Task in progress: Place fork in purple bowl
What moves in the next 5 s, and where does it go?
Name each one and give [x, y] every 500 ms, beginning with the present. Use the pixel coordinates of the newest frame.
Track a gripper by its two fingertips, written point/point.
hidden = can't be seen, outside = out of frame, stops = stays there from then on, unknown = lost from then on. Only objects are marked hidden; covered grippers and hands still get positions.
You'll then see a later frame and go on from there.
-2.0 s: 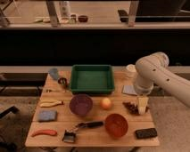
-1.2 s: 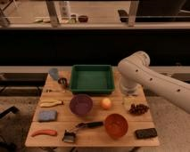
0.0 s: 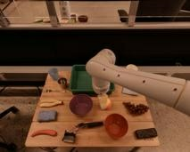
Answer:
robot's right gripper: [103, 107]/[95, 88] [95, 106]/[87, 88] [85, 107]/[78, 88] [82, 106]/[76, 87] [75, 107]/[70, 88] [71, 106]/[67, 87] [66, 103]/[61, 85] [58, 97]/[53, 81] [56, 98]/[49, 82] [53, 96]/[45, 81] [53, 95]/[46, 80]

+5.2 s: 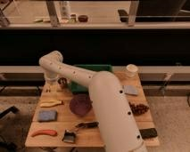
robot's right gripper: [52, 95]/[46, 81] [52, 95]/[48, 80] [53, 95]/[51, 80] [53, 95]/[51, 83] [52, 95]/[50, 86] [52, 94]/[51, 87] [52, 90]/[51, 89] [52, 90]/[51, 88] [51, 95]/[49, 84] [52, 96]/[49, 83] [53, 96]/[49, 83]

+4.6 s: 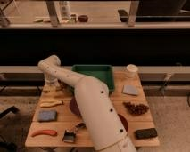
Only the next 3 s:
robot's right gripper: [52, 96]/[49, 83] [53, 96]/[50, 83] [53, 97]/[51, 83] [54, 96]/[51, 84] [53, 94]/[51, 88] [53, 93]/[52, 90] [53, 92]/[52, 90]

